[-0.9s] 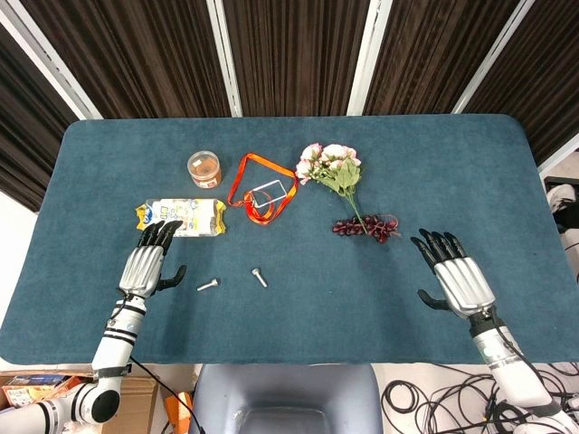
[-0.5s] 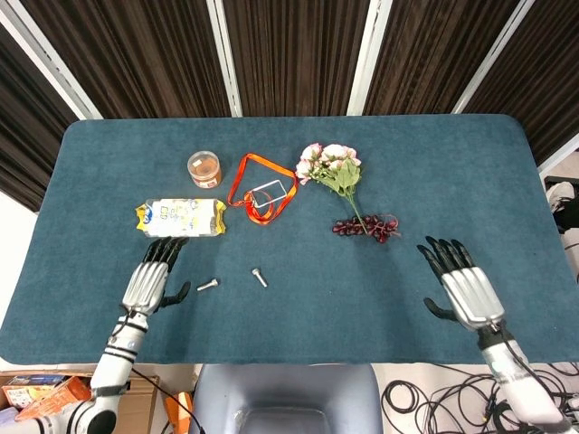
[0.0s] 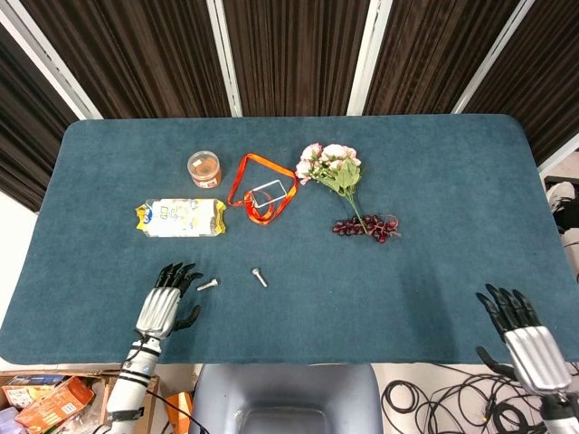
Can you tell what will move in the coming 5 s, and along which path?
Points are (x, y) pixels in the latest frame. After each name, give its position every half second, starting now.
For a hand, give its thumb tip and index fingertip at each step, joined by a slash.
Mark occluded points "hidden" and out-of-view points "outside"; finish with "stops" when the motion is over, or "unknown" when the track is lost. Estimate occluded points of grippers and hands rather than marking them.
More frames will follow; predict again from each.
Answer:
left robot hand: (198, 306)/(202, 275) (203, 296)/(204, 275) (202, 292)/(204, 282) (201, 289)/(203, 283) (198, 286)/(200, 277) (202, 286)/(205, 270) (214, 287)/(219, 265) (245, 288)/(253, 268) (256, 288)/(264, 272) (260, 289)/(266, 275) (261, 288)/(266, 277)
right robot hand: (478, 348)/(478, 294) (490, 356)/(493, 302) (491, 355)/(494, 301) (492, 355)/(496, 301) (490, 356)/(494, 301) (491, 357)/(494, 302) (492, 357)/(495, 302) (495, 358)/(498, 302) stops

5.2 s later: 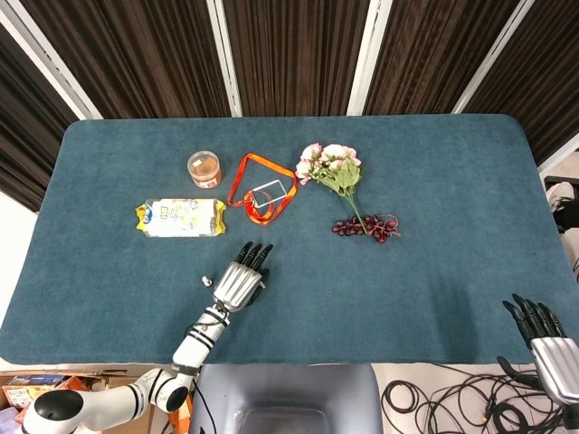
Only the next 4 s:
silver bolt: (259, 280) (259, 283) (258, 283) (255, 277) (253, 273) (251, 268) (248, 265) stops
left robot hand: (261, 287)/(265, 278) (262, 288)/(266, 280) (261, 287)/(264, 280) (257, 281)/(259, 274) (255, 277)/(256, 270) (253, 273)/(254, 266) (252, 270)/(255, 256) (252, 270)/(259, 245) (158, 302)/(160, 258)

